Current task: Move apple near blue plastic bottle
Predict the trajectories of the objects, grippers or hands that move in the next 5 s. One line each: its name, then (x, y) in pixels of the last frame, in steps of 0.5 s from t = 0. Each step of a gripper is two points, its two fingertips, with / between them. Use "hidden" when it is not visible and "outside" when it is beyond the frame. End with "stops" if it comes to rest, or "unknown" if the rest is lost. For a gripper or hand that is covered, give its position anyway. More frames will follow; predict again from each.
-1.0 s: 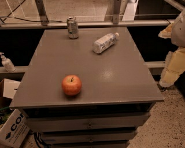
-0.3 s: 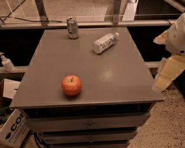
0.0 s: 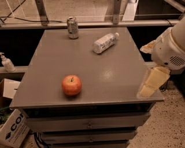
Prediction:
red apple: (72, 85) (72, 85) (72, 85) (72, 85) (72, 85) (72, 85) (72, 85) (71, 85) (71, 84) (77, 78) (92, 67)
robot gripper: (139, 97)/(140, 49) (118, 103)/(122, 57) (99, 105)/(106, 63) (97, 105)/(104, 63) (95, 105)/(102, 62) (85, 107)/(92, 66) (76, 109)/(83, 68) (69, 100)/(75, 74) (66, 96)/(72, 75) (72, 90)/(78, 70) (86, 79)/(94, 59)

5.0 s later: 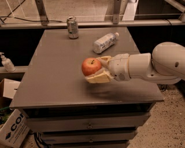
red apple: (92, 67) (94, 65) (100, 59) (112, 49) (119, 43) (120, 43) (119, 44) (116, 45) stops
robot gripper: (86, 79)/(94, 59) (88, 76)/(96, 57) (95, 70)/(102, 51) (106, 59)/(114, 41) (113, 52)/(121, 36) (114, 51)/(123, 36) (113, 51)/(122, 38) (111, 52)/(119, 39) (109, 51)/(118, 39) (108, 52)/(118, 38) (106, 55)/(122, 36)

